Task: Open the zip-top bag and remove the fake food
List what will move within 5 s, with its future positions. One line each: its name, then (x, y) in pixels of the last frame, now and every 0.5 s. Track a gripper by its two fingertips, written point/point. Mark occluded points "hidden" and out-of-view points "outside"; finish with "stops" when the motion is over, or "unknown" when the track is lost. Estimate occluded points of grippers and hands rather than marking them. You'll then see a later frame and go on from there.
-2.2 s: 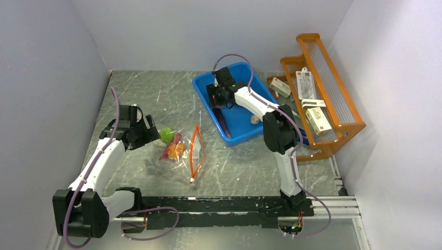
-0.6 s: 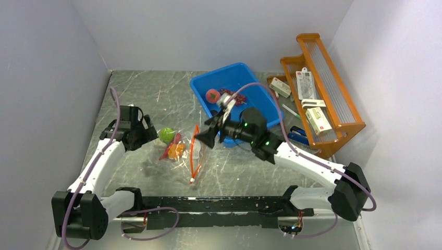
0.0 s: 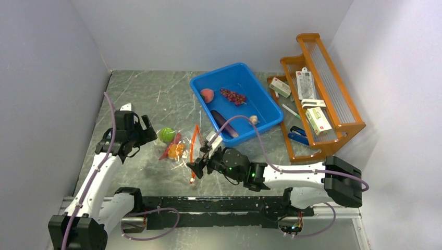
orange fake food piece: (176, 150) (176, 150) (176, 150) (175, 150) (174, 151) (173, 152) (175, 151) (176, 151) (177, 153) (178, 155) (183, 157)
robot's left gripper: (138, 140)/(155, 133) (144, 142)/(160, 137) (135, 140)/(152, 133) (136, 140)/(153, 134) (139, 143)/(155, 137) (142, 149)/(157, 143) (150, 149)/(164, 144) (155, 148)/(162, 146) (159, 146)/(160, 145) stops
robot's right gripper: (187, 162)/(200, 148) (193, 154)/(203, 149) (203, 154)/(208, 153) (200, 159)/(204, 158) (184, 157)/(188, 157) (181, 153)/(187, 152) (182, 152)/(190, 149) (181, 151)/(190, 148) (179, 150)/(189, 148) (171, 152)/(182, 149) (176, 156)/(186, 152)

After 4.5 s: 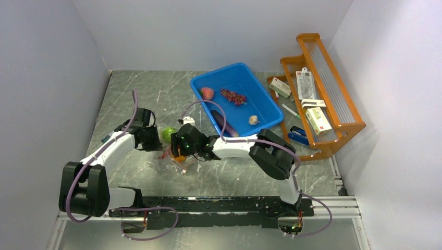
orange fake food piece: (178, 155) (183, 157) (188, 159) (191, 158) (192, 157) (189, 153) (188, 150) (188, 149) (189, 149) stops
robot's right gripper: (171, 152)/(182, 149) (176, 156)/(186, 152) (181, 156)/(192, 152) (187, 153)/(194, 152) (185, 155)/(196, 152) (188, 161)/(198, 158) (186, 152)/(199, 150) (186, 148)/(193, 146) (192, 146)/(198, 145) (192, 142)/(196, 141) (189, 150)/(202, 148)

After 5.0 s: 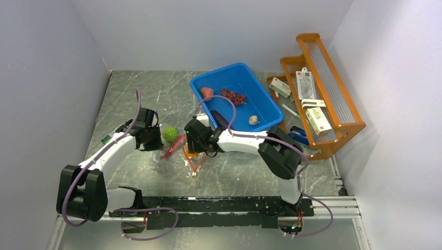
orange fake food piece: (192, 151) (192, 150) (194, 152) (192, 153) (190, 153) (198, 143) (213, 131) (230, 115) (228, 114) stops
robot's left gripper: (163, 148)/(163, 148) (163, 148)/(163, 148) (163, 148)/(163, 148) (163, 148)/(163, 148) (163, 148)/(163, 148) (163, 149)/(163, 149) (163, 147)/(163, 147) (156, 146)/(168, 143) (152, 145)/(167, 141) stops
robot's right gripper: (190, 149)/(202, 147) (188, 147)/(194, 145) (193, 147)/(197, 146) (187, 151)/(200, 149) (186, 153)/(196, 151) (191, 142)/(202, 140) (205, 126)/(216, 126) (230, 107)/(240, 109) (227, 110)/(237, 110) (218, 114)/(228, 114) (219, 114)/(233, 113)

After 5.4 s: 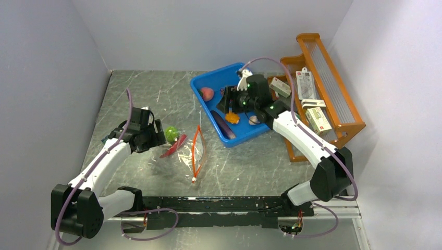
robot's left gripper: (150, 146)/(166, 142) (151, 146)/(165, 142) (150, 146)/(165, 142) (151, 147)/(165, 143) (159, 150)/(163, 149) (166, 150)/(166, 150) (163, 146)/(163, 146) stops
robot's right gripper: (216, 107)/(228, 106) (197, 135)/(203, 132) (201, 154)/(204, 152) (187, 156)/(191, 155) (181, 151)/(188, 152) (174, 151)/(181, 154) (184, 148)/(190, 151) (175, 140)/(182, 143) (178, 148)/(182, 149) (183, 152)/(189, 152) (178, 152)/(188, 151)

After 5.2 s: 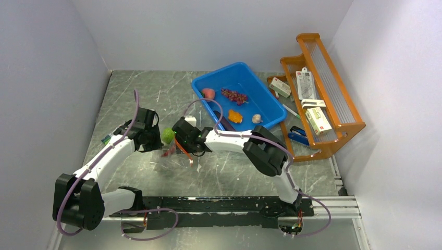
red fake chili pepper: (171, 148) (171, 148) (171, 148) (177, 149) (189, 155) (190, 155) (190, 157) (192, 154) (190, 149) (191, 143) (199, 140)
robot's right gripper: (177, 151)/(185, 151) (180, 149)/(189, 149) (172, 144)/(182, 145) (179, 144)/(183, 144) (188, 150)/(193, 148) (186, 153)/(194, 149) (187, 155)/(191, 154) (191, 154)/(195, 153) (192, 150)/(195, 149) (190, 144)/(194, 143) (201, 140)/(204, 137)

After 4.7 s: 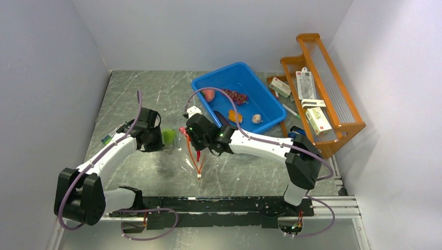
red fake chili pepper: (193, 143) (205, 138) (225, 127) (249, 115) (254, 113) (249, 114) stops
robot's left gripper: (163, 149)/(163, 149) (163, 149)/(163, 149) (163, 149)/(163, 149) (162, 149)/(162, 149) (161, 147)/(166, 146) (153, 146)/(166, 143) (148, 144)/(162, 141) (150, 140)/(166, 136) (155, 131)/(168, 124) (168, 140)/(171, 138) (158, 136)/(165, 130)
robot's right gripper: (193, 143)/(197, 141) (208, 140)/(211, 137) (222, 124)/(226, 122) (252, 104)/(256, 103) (256, 110)/(262, 109) (233, 113)/(242, 112) (202, 158)/(206, 157) (191, 153)/(196, 151) (185, 150)/(191, 149) (178, 147)/(186, 147) (177, 144)/(187, 144)

